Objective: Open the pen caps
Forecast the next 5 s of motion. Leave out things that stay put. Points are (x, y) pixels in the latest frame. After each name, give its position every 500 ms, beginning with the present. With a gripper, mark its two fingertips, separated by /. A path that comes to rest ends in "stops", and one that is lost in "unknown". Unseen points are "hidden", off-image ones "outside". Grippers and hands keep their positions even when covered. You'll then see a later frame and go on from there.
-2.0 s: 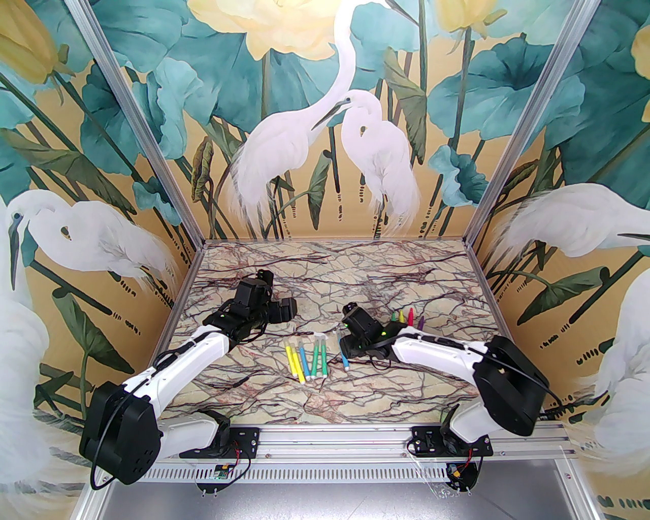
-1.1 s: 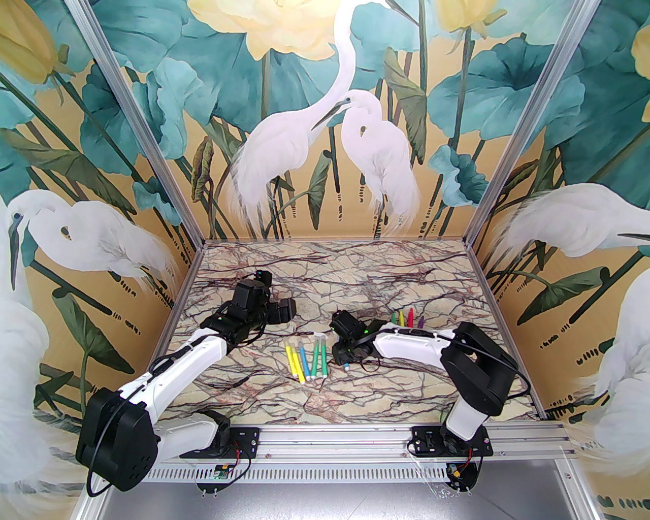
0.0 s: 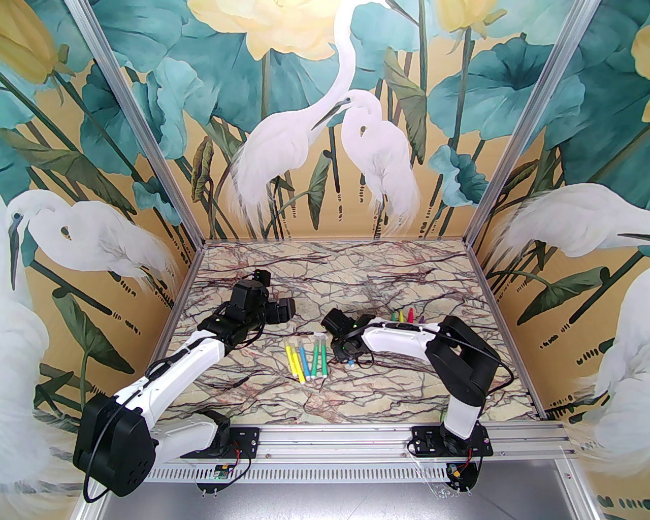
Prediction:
blue highlighter: (345, 352) (346, 350) (349, 336) (342, 333) (336, 331) stops
clear pen cap: hidden hidden (342, 319) (334, 316) (328, 313) stops
left gripper: (294, 304)/(294, 312) (297, 304)/(297, 312) (306, 306)/(306, 314) (315, 309)/(315, 315) (323, 312)/(323, 316) (326, 312)/(326, 315) stops
right gripper: (343, 355)/(349, 353) (344, 354)/(350, 352) (347, 342)/(353, 340) (341, 339)/(346, 337) (335, 337)/(340, 334) stops

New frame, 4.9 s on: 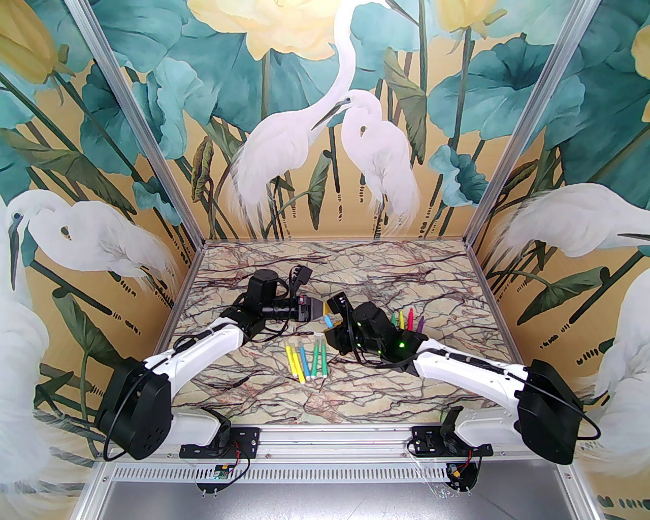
blue highlighter: (334, 330) (331, 331) (343, 339) (361, 333) (379, 324) (384, 331) (385, 334) hidden hidden hidden hidden
clear pen cap: (325, 311) (319, 311) (306, 298) (296, 298) (288, 303) hidden hidden hidden hidden hidden hidden
left gripper: (327, 308)/(327, 311) (321, 308)/(321, 311) (307, 295)/(307, 298) (297, 296)/(297, 299) (289, 302)/(289, 305) (288, 309)/(288, 312) (287, 312)/(287, 315) (287, 312)/(287, 315) (287, 312)/(287, 315) (287, 308)/(287, 317) (289, 302)/(288, 312)
right gripper: (332, 336)/(338, 333) (330, 334)/(335, 330) (340, 341)/(345, 337) (359, 336)/(364, 333) (377, 329)/(383, 327) (381, 334)/(387, 333) (382, 337)/(388, 336) stops

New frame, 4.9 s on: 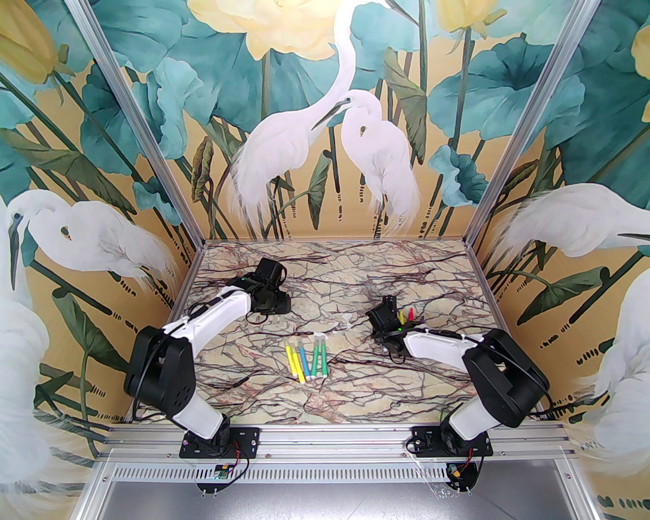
green highlighter: (324, 359) (324, 359) (324, 359) (324, 359) (324, 359) (324, 359) (324, 359) (326, 357) (331, 352) (335, 347) (339, 341)
clear pen cap: (323, 339) (323, 339) (323, 339) (323, 339) (323, 339) hidden hidden hidden hidden hidden (332, 322)
left gripper: (289, 302)/(288, 311) (286, 306)/(286, 317) (284, 308)/(284, 319) (283, 310)/(283, 320) (281, 312)/(281, 323) (278, 313)/(278, 323) (277, 314)/(277, 324) (277, 314)/(277, 324) (284, 315)/(284, 324) (291, 315)/(291, 325) (300, 315)/(300, 322)
right gripper: (380, 338)/(392, 338) (377, 327)/(390, 326) (367, 331)/(379, 329) (342, 343)/(354, 340) (325, 353)/(337, 350) (318, 361)/(331, 357) (319, 362)/(329, 360) (323, 361)/(329, 359) (328, 356)/(334, 354) (333, 351)/(339, 349) (337, 346)/(343, 344)

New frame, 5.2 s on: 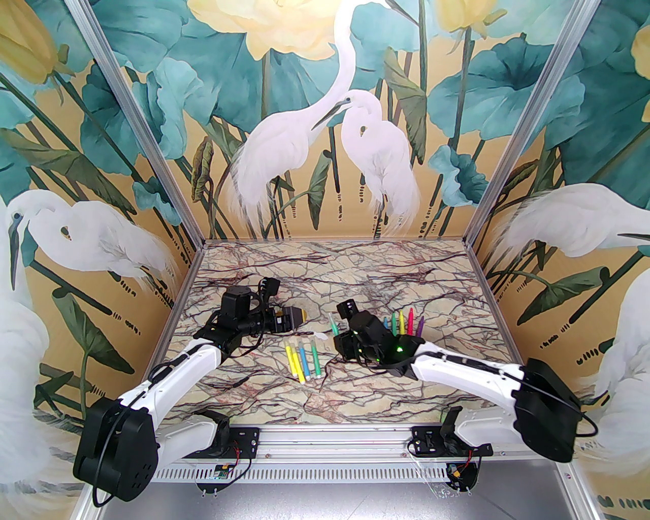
clear pen cap: (331, 320) (328, 317) (327, 318) (326, 318) (325, 318) (326, 317) (326, 317) (326, 317) (320, 312) (309, 303) (301, 299)
left gripper: (305, 314)/(305, 320) (318, 317)/(318, 322) (324, 315)/(324, 320) (328, 315)/(328, 319) (329, 315)/(329, 318) (329, 314)/(329, 317) (329, 314)/(329, 317) (329, 314)/(329, 317) (322, 309)/(322, 312) (311, 300)/(311, 303) (303, 296)/(303, 299)

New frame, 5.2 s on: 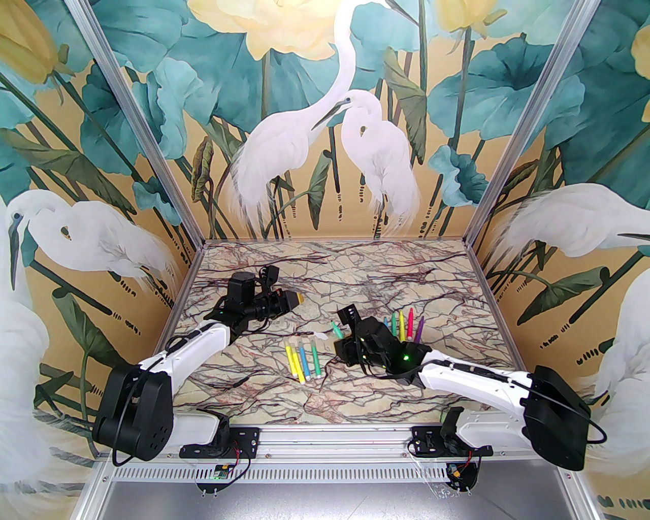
green highlighter: (344, 340) (356, 333) (364, 332) hidden hidden hidden hidden hidden hidden hidden (373, 337)
clear pen cap: (300, 300) (289, 305) hidden hidden hidden hidden hidden hidden hidden hidden (287, 324)
left gripper: (302, 297)/(302, 300) (291, 302)/(291, 306) (288, 309)/(288, 312) (288, 314)/(288, 317) (288, 318)/(288, 321) (287, 321)/(287, 324) (287, 322)/(287, 325) (287, 319)/(287, 328) (288, 316)/(288, 326) (295, 312)/(294, 323) (295, 310)/(295, 321)
right gripper: (342, 344)/(348, 341) (354, 338)/(360, 336) (361, 337)/(367, 336) (365, 338)/(371, 337) (368, 340)/(374, 340) (370, 341)/(376, 341) (370, 341)/(376, 341) (367, 341)/(379, 341) (368, 338)/(380, 338) (351, 339)/(364, 338) (330, 344)/(342, 341)

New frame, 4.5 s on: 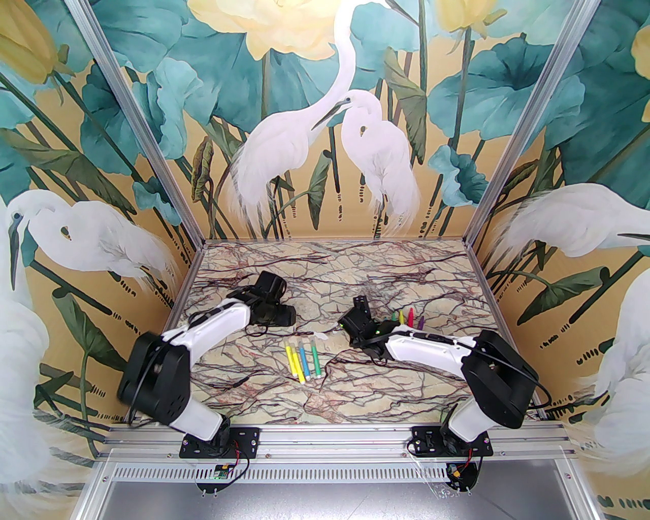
green highlighter: (316, 360) (316, 360) (316, 360) (316, 359) (318, 358) (319, 357) (323, 352) (329, 346) (330, 339) (326, 335) (325, 335)
clear pen cap: (313, 340) (313, 340) hidden hidden hidden hidden hidden (322, 328) (325, 320) (320, 315) (319, 315)
left gripper: (295, 312)/(294, 323) (295, 310)/(295, 321) (289, 308)/(289, 318) (285, 307)/(285, 317) (285, 307)/(285, 317) (284, 308)/(284, 318) (287, 307)/(287, 317) (290, 306)/(290, 315) (302, 302)/(302, 309) (316, 310)/(316, 316) (320, 310)/(320, 315)
right gripper: (351, 339)/(364, 338) (330, 344)/(342, 341) (314, 351)/(326, 347) (310, 355)/(321, 351) (313, 357)/(322, 353) (316, 359)/(323, 356) (321, 355)/(327, 352) (327, 350)/(333, 347) (328, 342)/(334, 340) (325, 338)/(331, 336) (324, 337)/(330, 335)

